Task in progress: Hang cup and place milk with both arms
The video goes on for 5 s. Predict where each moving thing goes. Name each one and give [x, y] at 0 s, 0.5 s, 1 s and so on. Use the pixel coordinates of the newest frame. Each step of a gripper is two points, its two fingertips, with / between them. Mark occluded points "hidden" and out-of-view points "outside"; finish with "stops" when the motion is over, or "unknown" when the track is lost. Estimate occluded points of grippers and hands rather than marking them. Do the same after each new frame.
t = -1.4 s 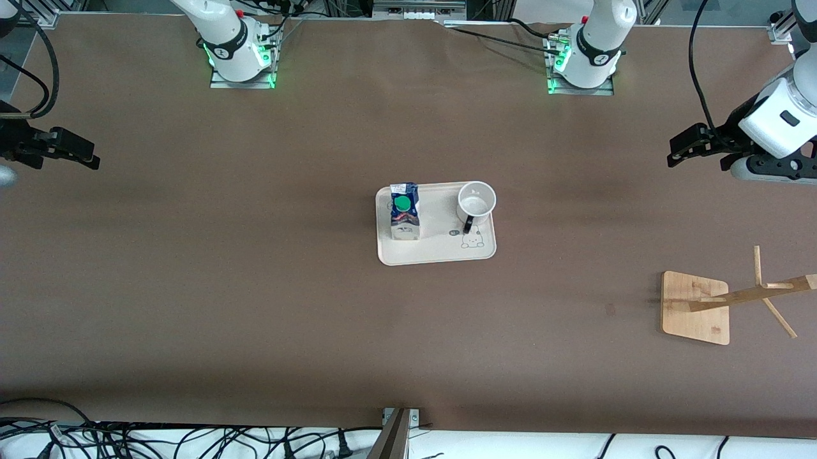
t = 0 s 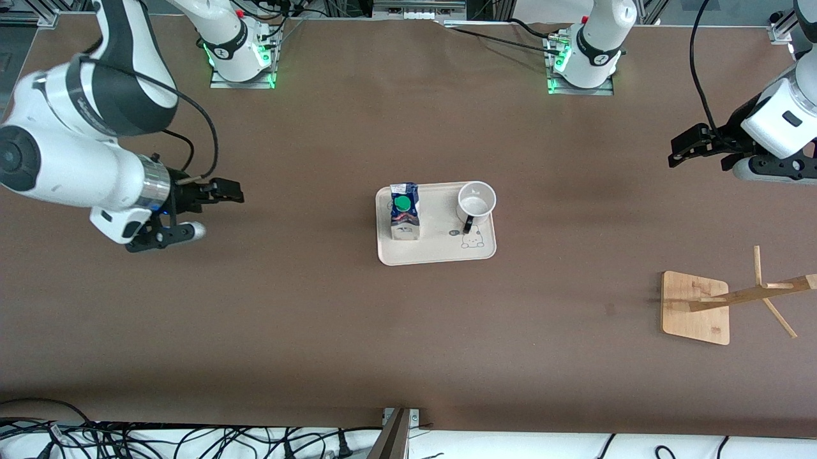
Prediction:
blue and white milk carton: [405, 212] [405, 212] [405, 212] [405, 212] [405, 212] [405, 212] [405, 212] [402, 211] [372, 203] [302, 198] [184, 196]
robot's left gripper: [672, 162]/[721, 166] [672, 162]/[721, 166] [672, 162]/[721, 166] [672, 162]/[721, 166] [672, 162]/[721, 166] [673, 162]/[722, 166] [672, 164]/[720, 168] [659, 162]/[708, 168] [637, 162]/[685, 167] [526, 173]/[569, 177] [467, 193]/[504, 199]
robot's right gripper: [201, 208]/[240, 199] [288, 217]/[328, 209] [354, 205]/[394, 201] [375, 206]/[414, 206] [387, 206]/[425, 206] [383, 204]/[421, 205] [385, 200]/[421, 200] [393, 200]/[411, 200] [373, 193]/[393, 194] [291, 180]/[314, 180] [134, 184]/[157, 182]

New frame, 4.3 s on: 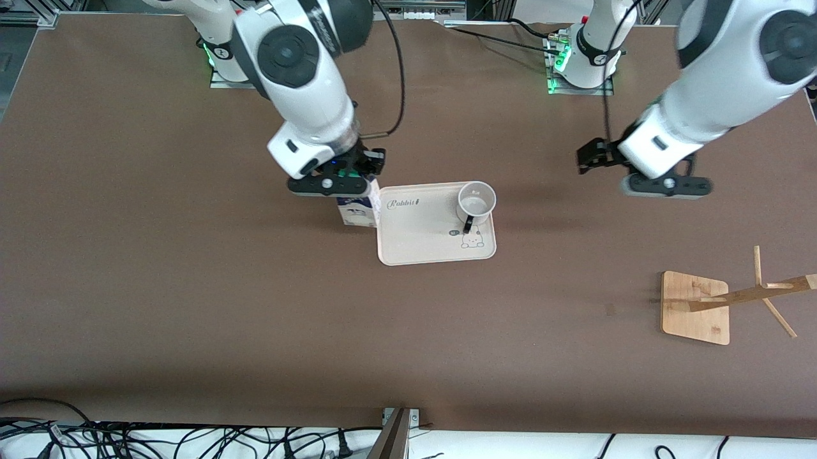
blue and white milk carton: [356, 199] [238, 197] [156, 199] [172, 212] [181, 217] [183, 215] stops
white mug with black handle: [476, 204] [476, 204] [476, 204] [476, 204] [512, 211] [580, 226] [648, 240] [695, 255] [720, 269] [742, 278] [755, 276]
robot's left gripper: [583, 168]/[628, 171] [485, 187]/[524, 191] [449, 191]/[483, 198] [445, 191]/[473, 198] [458, 197]/[462, 198] [486, 206]/[488, 207] [615, 222]/[618, 222] [689, 239]/[692, 239] [718, 260]/[721, 260] [731, 262]/[733, 263] [740, 260]/[744, 261]
robot's right gripper: [343, 177]/[365, 178] [188, 189]/[211, 188] [120, 183]/[142, 180] [144, 203]/[164, 200] [161, 208]/[179, 205] [164, 208]/[183, 206] [137, 206]/[175, 203] [55, 185]/[102, 182] [31, 159]/[79, 157] [25, 156]/[81, 152] [20, 155]/[76, 152]

